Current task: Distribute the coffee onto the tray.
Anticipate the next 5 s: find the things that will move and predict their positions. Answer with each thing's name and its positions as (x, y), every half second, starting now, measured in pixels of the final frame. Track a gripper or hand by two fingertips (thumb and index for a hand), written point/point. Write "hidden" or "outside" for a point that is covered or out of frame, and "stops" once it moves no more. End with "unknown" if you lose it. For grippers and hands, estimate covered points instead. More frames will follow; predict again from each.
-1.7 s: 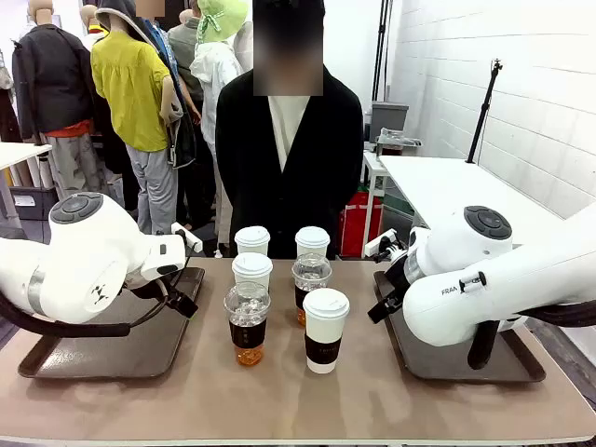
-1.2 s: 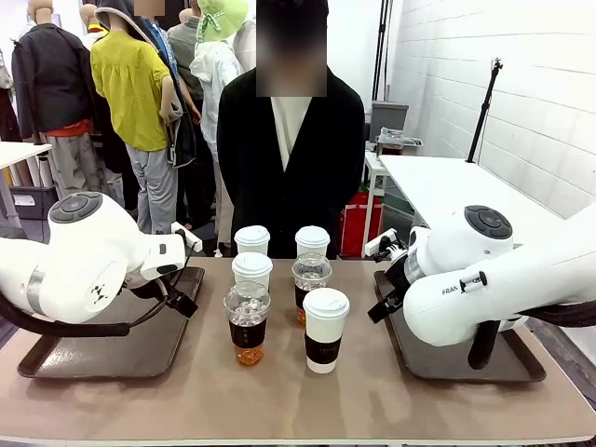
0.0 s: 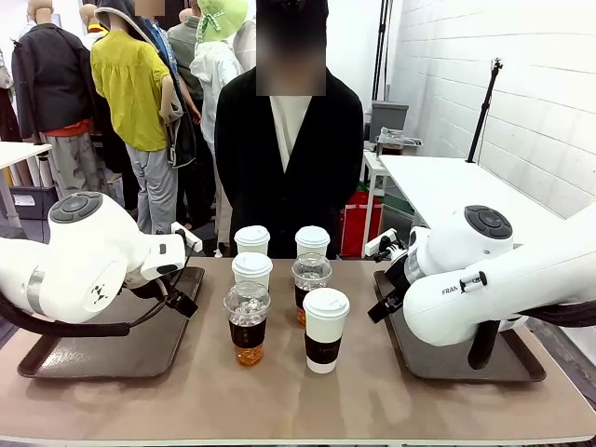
hand on the left: outside outside outside outside outside outside outside outside (250, 225)/(231, 234) (264, 227)/(240, 232) (275, 232)/(248, 233)
robot's left gripper: (192, 316)/(164, 297) (187, 293)/(160, 274) (183, 267)/(157, 246) (180, 266)/(156, 244) (177, 258)/(163, 235) (175, 255)/(168, 233) stops
robot's right gripper: (400, 299)/(373, 317) (401, 276)/(374, 293) (410, 246)/(384, 265) (412, 242)/(388, 261) (411, 239)/(393, 256) (405, 238)/(394, 255) stops

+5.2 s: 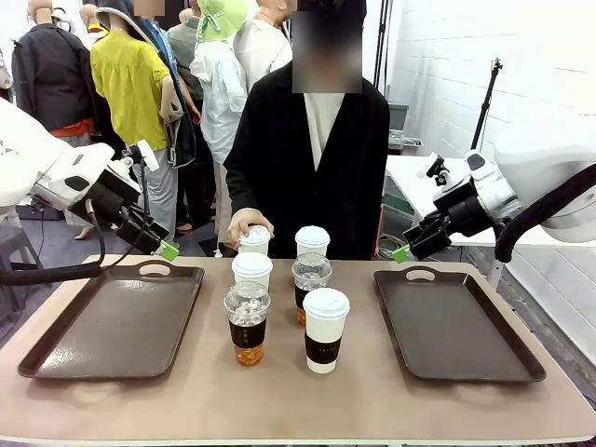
white paper coffee cup with black sleeve: (254, 257) (234, 237) (168, 226) (129, 255) (90, 283) stops
hand on the left: (273, 236)/(247, 236) (250, 214)/(222, 216) (187, 204)/(149, 201) (148, 232)/(110, 229) (109, 261)/(72, 257) (125, 250)/(73, 237) (239, 250)/(223, 249) outside outside outside (250, 253)/(238, 260)
robot's right gripper: (406, 239)/(395, 257) (408, 236)/(398, 255) (415, 228)/(412, 247) (412, 235)/(417, 251) (404, 244)/(411, 260) (404, 244)/(411, 260) (398, 250)/(405, 266) (383, 262)/(390, 280) (370, 267)/(377, 284) (363, 271)/(370, 287) (363, 271)/(370, 287)

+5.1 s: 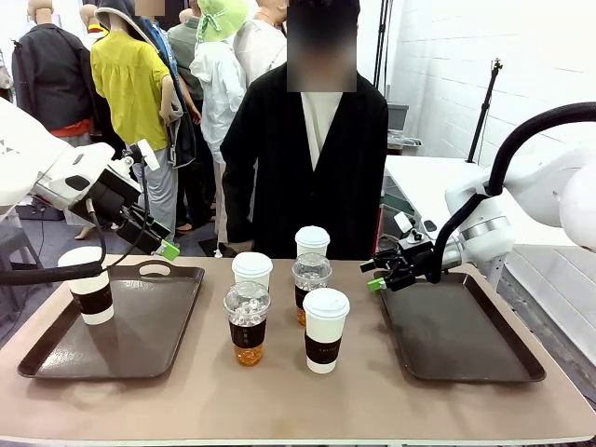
white paper coffee cup with black sleeve: (253, 288) (253, 288) (253, 288) (256, 274) (251, 251) (197, 232) (130, 244) (110, 258) (104, 261) stops
hand on the left: (250, 253)/(238, 260) (266, 242)/(220, 258) (273, 260)/(238, 263) (275, 249)/(246, 246) (267, 225)/(242, 220) (214, 207)/(180, 204) (147, 218)/(114, 216) (124, 234)/(85, 232) (143, 242)/(111, 238) (232, 245)/(212, 246) (259, 252)/(247, 257)
robot's right gripper: (361, 270)/(368, 286) (348, 271)/(352, 289) (342, 278)/(345, 296) (335, 284)/(339, 302) (330, 283)/(334, 302) (325, 284)/(330, 302) (317, 282)/(322, 300) (310, 281)/(316, 297) (305, 283)/(311, 299) (301, 285)/(308, 301) (296, 289)/(302, 302)

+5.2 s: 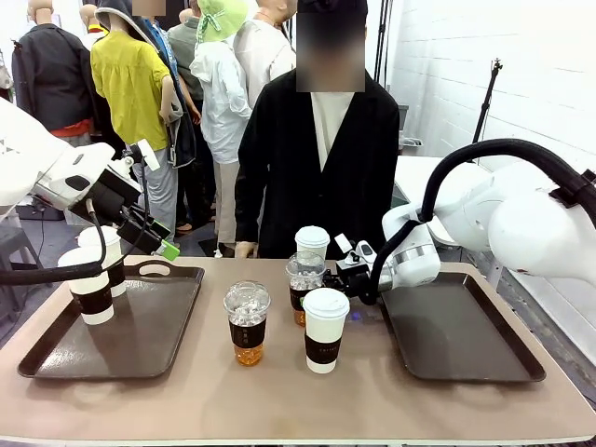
white paper coffee cup with black sleeve: (311, 258) (311, 258) (311, 258) (311, 258) (311, 258) (311, 258) (311, 258) (306, 255) (295, 249) (283, 243) (227, 240)
clear plastic iced coffee cup: (305, 289) (312, 285) (329, 277) (367, 262) (395, 264) (414, 272) (419, 282) (420, 283) stops
hand on the left: (253, 256)/(243, 262) (251, 261)/(242, 266) outside outside outside (260, 253)/(250, 259) (283, 233)/(272, 241) (299, 217)/(284, 228) (295, 214)/(278, 222) (291, 210)/(273, 216) (244, 213)/(215, 212)
robot's right gripper: (295, 290)/(300, 302) (296, 290)/(302, 301) (321, 278)/(326, 289) (358, 264)/(362, 275) (390, 263)/(393, 273) (404, 275)/(407, 287) (408, 283)/(411, 296) (409, 281)/(413, 298) (418, 284)/(421, 301) (436, 288)/(438, 304) (445, 290)/(446, 305)

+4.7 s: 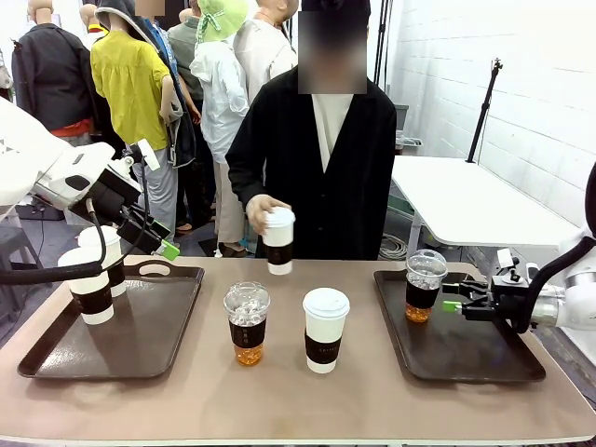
white paper coffee cup with black sleeve: (278, 240) (193, 240) (156, 250) (152, 253) stops
white paper coffee cup with black sleeve: (324, 330) (324, 330) (324, 330) (324, 330) (324, 330) (324, 330) (324, 330) (324, 330) (324, 324) (324, 317) (324, 310)
hand on the left: (290, 209)/(271, 213) (214, 216)/(177, 211) (177, 227)/(141, 216) (171, 235)/(139, 218) (275, 222)/(264, 230) (271, 245)/(261, 250) (264, 256)/(252, 260) (248, 259)/(236, 264) (243, 258)/(232, 264) (240, 256)/(231, 263) (238, 254)/(229, 262)
hand on the right: outside outside outside outside outside outside outside (354, 232)/(356, 239) (343, 241)/(352, 251) (329, 253)/(348, 266) (315, 265)/(344, 280)
robot's right gripper: (442, 290)/(443, 305) (445, 289)/(445, 305) (444, 290)/(445, 305) (445, 302)/(447, 318) (434, 308)/(438, 329) (417, 312)/(423, 334) (401, 314)/(409, 337) stops

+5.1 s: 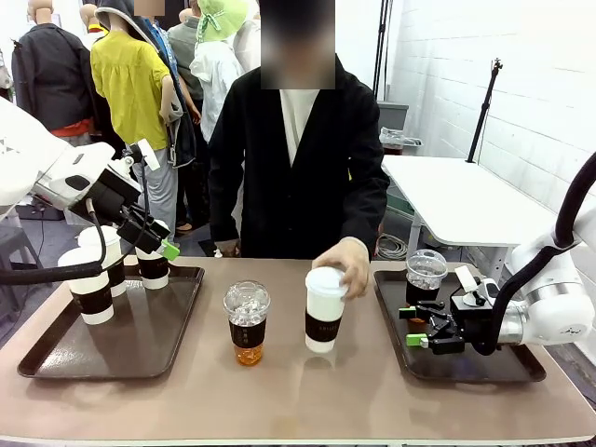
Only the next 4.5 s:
white paper coffee cup with black sleeve: (324, 308) (301, 280) (279, 251) (247, 233) (179, 258) (148, 273) (145, 277) stops
hand on the left: (237, 253)/(229, 262) (244, 237)/(237, 248) (251, 221)/(245, 234) (246, 215)/(238, 223) (193, 246)/(168, 222) (165, 267)/(143, 243) (182, 265)/(152, 245) (220, 259)/(181, 244) (236, 261)/(211, 256) (251, 263)/(242, 268)
hand on the right: (312, 267)/(343, 283) (307, 243)/(328, 260) (303, 218)/(314, 238) (301, 200)/(305, 221) (312, 207)/(317, 225) (316, 209)/(321, 225) (320, 209)/(324, 225) (323, 210)/(326, 225) outside outside
robot's right gripper: (399, 316)/(407, 339) (399, 316)/(407, 339) (397, 316)/(404, 340) (380, 326)/(385, 350) (353, 330)/(357, 355) (333, 319)/(337, 343) (332, 317)/(335, 341) (332, 317)/(335, 341) (319, 308)/(320, 330) (295, 313)/(295, 336)

